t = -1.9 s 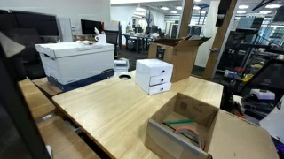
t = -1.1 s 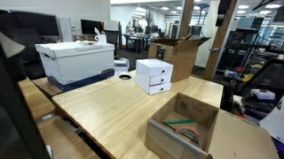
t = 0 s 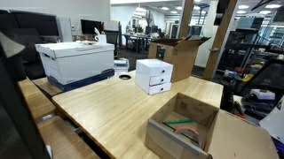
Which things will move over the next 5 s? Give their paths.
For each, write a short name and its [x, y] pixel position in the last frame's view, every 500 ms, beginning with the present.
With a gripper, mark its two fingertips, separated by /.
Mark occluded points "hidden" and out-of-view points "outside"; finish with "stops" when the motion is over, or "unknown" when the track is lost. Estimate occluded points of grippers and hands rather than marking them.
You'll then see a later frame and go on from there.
black robot gripper: [217, 25]/[220, 23] [215, 24]/[218, 22] [213, 27]/[217, 24] [211, 31]/[215, 27] [212, 38]/[216, 34] [215, 52]/[218, 46] [218, 62]/[220, 55] [217, 64]/[220, 56] [215, 73]/[218, 65] [212, 90]/[215, 79] [201, 108]/[205, 94]

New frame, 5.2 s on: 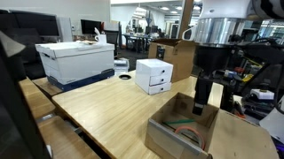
black robot gripper: [197, 114]/[201, 100] [190, 118]/[196, 103] [184, 122]/[190, 107] [181, 125]/[187, 110] [181, 127]/[187, 112] [181, 129]/[187, 114] [181, 133]/[187, 117] [183, 135]/[189, 119] [184, 138]/[190, 122] [182, 135]/[188, 119] [180, 132]/[187, 116]

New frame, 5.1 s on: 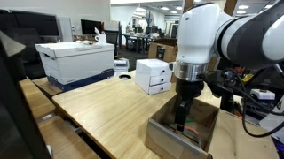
black robot gripper: [180, 131]/[186, 116] [178, 127]/[186, 112] [176, 124]/[185, 110] [176, 123]/[185, 110] [176, 124]/[185, 111] [177, 125]/[186, 112] [178, 128]/[187, 114] [177, 128]/[186, 114] stops

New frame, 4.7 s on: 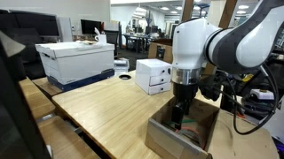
orange tape roll: [189, 140] [190, 141] [191, 142] [191, 142] [191, 143] [194, 147] [197, 151] stops
shallow open cardboard box: [202, 132] [203, 133] [203, 134] [203, 134] [204, 135] [206, 137] [209, 140] stops
green pen: [179, 122] [180, 123] [180, 123] [180, 123] [180, 124] [181, 126] [183, 129] stops
black robot gripper: [177, 129]/[186, 115] [178, 131]/[187, 116] [179, 132]/[188, 117] [179, 132]/[188, 117] [179, 132]/[189, 117] [183, 140]/[191, 123] [187, 148]/[193, 130] [185, 144]/[192, 127] [183, 140]/[190, 124] [182, 139]/[190, 123] [189, 145]/[195, 127]

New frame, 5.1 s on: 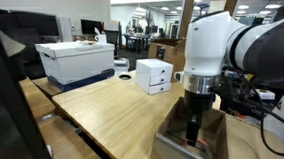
orange tape roll: [197, 151] [197, 151] [197, 151] [197, 151] [197, 151] [197, 151] [197, 150] [198, 149] [201, 144] [207, 132] [203, 116]
black robot gripper: [191, 146]/[197, 129] [197, 150]/[202, 133] [199, 152]/[203, 135] [201, 154]/[204, 137] [199, 155]/[202, 140] [199, 152]/[201, 145] [199, 149]/[200, 146] [199, 146]/[199, 144] [200, 139]/[201, 137] [205, 125]/[206, 122] [202, 110]/[203, 108]

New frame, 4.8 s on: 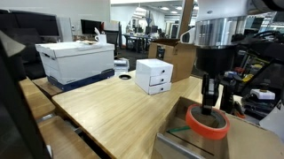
orange tape roll: [207, 122] [195, 108] [183, 95] [167, 91] [152, 100] [142, 103] [136, 103] [135, 107] [137, 112] [138, 118] [138, 122]
black robot gripper: [206, 115]/[207, 113] [196, 103]/[197, 101] [185, 92]/[187, 90] [170, 89]/[172, 87] [156, 96]/[158, 95] [146, 100]/[148, 98] [140, 100]/[142, 98] [139, 103]/[141, 101] [141, 109]/[143, 107] [142, 114]/[144, 112] [142, 118]/[144, 116]

